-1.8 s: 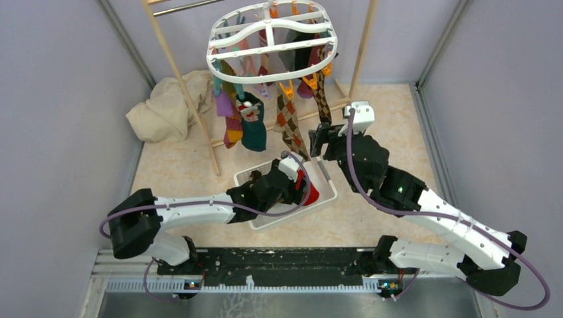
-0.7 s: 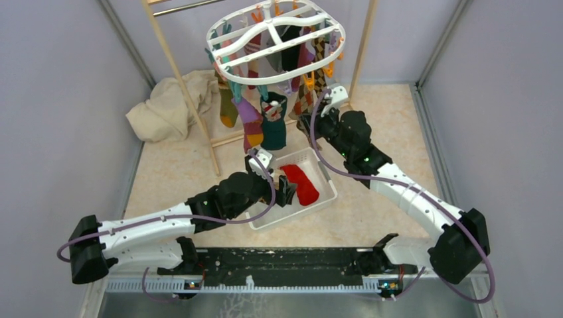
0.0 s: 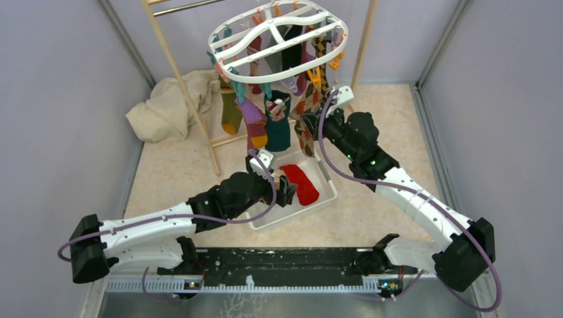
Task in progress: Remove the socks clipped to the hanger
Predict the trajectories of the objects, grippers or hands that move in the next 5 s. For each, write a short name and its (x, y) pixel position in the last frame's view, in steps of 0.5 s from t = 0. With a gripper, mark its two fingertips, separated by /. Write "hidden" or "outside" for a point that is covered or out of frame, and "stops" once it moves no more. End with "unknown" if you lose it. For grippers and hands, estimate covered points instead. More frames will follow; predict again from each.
tan and orange argyle sock: (305, 117) (302, 119) (296, 122) (294, 123) stops
teal Christmas sock: (277, 120) (271, 120) (266, 119) (265, 119) (265, 119) (267, 118) (266, 118) (264, 118) (264, 118) (261, 118) (259, 118)
maroon, purple and yellow sock: (255, 124) (249, 124) (242, 123) (241, 121) (240, 121) (242, 120) (243, 121) (241, 120) stops
robot's left gripper: (275, 171)/(296, 184) (276, 170)/(298, 184) (276, 160)/(298, 175) (282, 150)/(296, 166) (291, 151)/(301, 168) (284, 143)/(299, 158) (295, 145)/(307, 163) (303, 149)/(305, 151) (301, 152)/(301, 152) stops
robot's right gripper: (303, 114)/(303, 113) (297, 121)/(298, 121) (290, 122)/(290, 122) (287, 126)/(287, 125) (286, 127)/(286, 126) (286, 127)/(286, 127) (286, 128)/(286, 128) (286, 128)/(286, 128) (286, 129)/(299, 121) (307, 145)/(332, 137) (312, 154)/(337, 147)

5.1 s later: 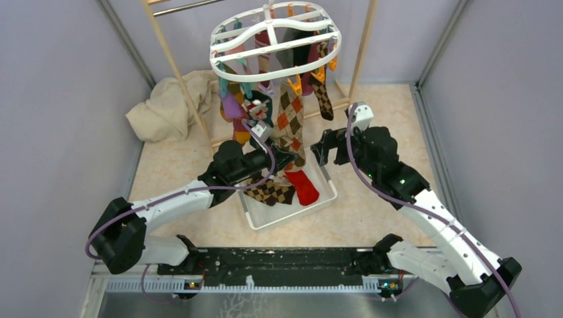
robot's right gripper: (313, 145)/(338, 138) (315, 139)/(341, 131) (321, 170)/(344, 163) (321, 178)/(344, 172) (324, 158)/(346, 153) (308, 97)/(322, 93) (285, 87)/(305, 78) (281, 77)/(303, 68) (279, 78)/(299, 69) (274, 81)/(299, 70) (278, 73)/(303, 62)

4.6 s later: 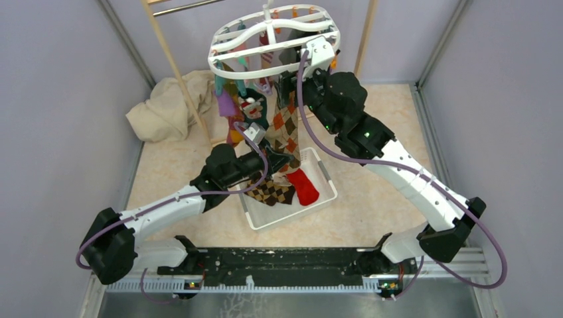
tan and orange argyle sock: (284, 130) (285, 131) (283, 149) (280, 174) (284, 172) (283, 181) (282, 179) (292, 182) (299, 180) stops
teal Christmas sock: (255, 118) (259, 117) (260, 117) (262, 116) (272, 115) (279, 116) (274, 118) stops
maroon, purple and yellow sock: (232, 119) (236, 120) (236, 120) (237, 120) (247, 123) (255, 125) (251, 124) stops
robot's left gripper: (293, 156)/(293, 156) (293, 156)/(293, 156) (293, 157)/(293, 157) (292, 161)/(292, 161) (295, 169)/(296, 171) (293, 175)/(306, 186) (292, 170)/(306, 185) (302, 170)/(319, 189) (303, 188)/(318, 207) (283, 179)/(300, 198) (266, 173)/(287, 189)
robot's right gripper: (274, 80)/(299, 69) (279, 70)/(303, 60) (285, 68)/(291, 65) (279, 77)/(300, 67) (298, 105)/(323, 97) (305, 117)/(330, 111) (303, 123)/(328, 116) (308, 124)/(334, 118) (323, 127)/(350, 123) (298, 128)/(322, 120) (275, 128)/(296, 116)

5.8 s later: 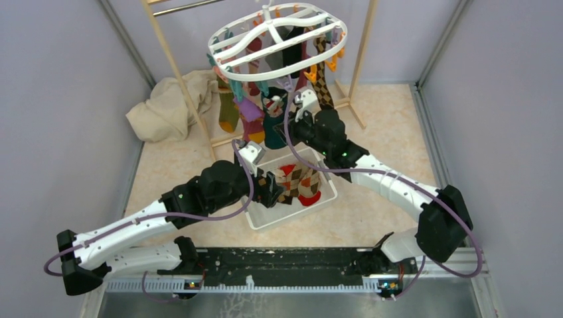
teal Christmas sock: (275, 119) (277, 124) (278, 129) (279, 132) (279, 134) (280, 135) (280, 132) (279, 128) stops
robot's left gripper: (264, 172)/(285, 187) (264, 174)/(285, 189) (269, 171)/(289, 186) (272, 165)/(291, 183) (272, 151)/(291, 167) (289, 159)/(291, 161) (289, 155)/(290, 155) (289, 147)/(289, 148) (284, 148)/(285, 148) (279, 147)/(279, 147) (278, 146)/(279, 146)
robot's right gripper: (274, 126)/(277, 124) (283, 124)/(283, 124) (286, 137)/(286, 137) (281, 148)/(281, 148) (278, 149)/(278, 148) (278, 153)/(279, 153) (289, 147)/(298, 142) (305, 130)/(323, 124) (286, 111)/(304, 103) (265, 104)/(283, 94) (261, 96)/(282, 85)

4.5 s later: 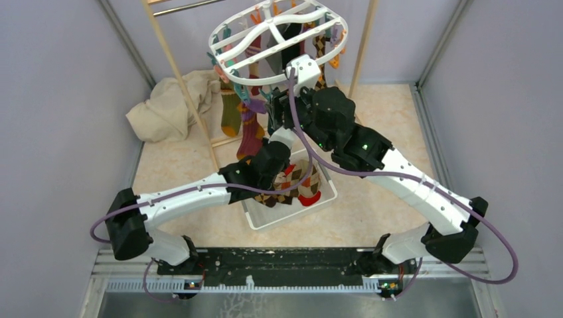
robot's right gripper: (264, 103)/(283, 93) (261, 95)/(282, 85) (254, 92)/(277, 81) (251, 88)/(273, 76) (251, 88)/(269, 80) (251, 89)/(276, 78) (283, 91)/(304, 83) (270, 95)/(289, 86) (255, 103)/(276, 92) (257, 96)/(279, 85) (258, 90)/(276, 82)

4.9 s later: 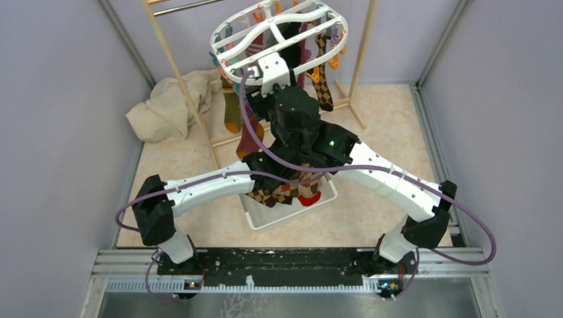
teal Christmas sock: (281, 123) (281, 123) (283, 125) (295, 156) (302, 174) (306, 187) (302, 191) (298, 195) (295, 199) stops
maroon, purple and yellow sock: (251, 127) (254, 125) (246, 128) (268, 121) (268, 120) (258, 122) (237, 122) (236, 118) (234, 114) (232, 110) (237, 107)
robot's left gripper: (277, 146)/(278, 146) (277, 146)/(278, 146) (277, 147)/(278, 148) (283, 157)/(284, 158) (290, 172)/(292, 173) (278, 180)/(298, 194) (275, 167)/(297, 181) (247, 161)/(272, 170) (223, 148)/(249, 150) (223, 136)/(244, 137) (243, 131)/(245, 131)
robot's right gripper: (256, 92)/(277, 82) (264, 84)/(267, 83) (265, 85)/(266, 84) (273, 98)/(293, 91) (304, 109)/(326, 104) (307, 118)/(329, 112) (306, 122)/(329, 116) (304, 124)/(326, 118) (299, 131)/(320, 125) stops

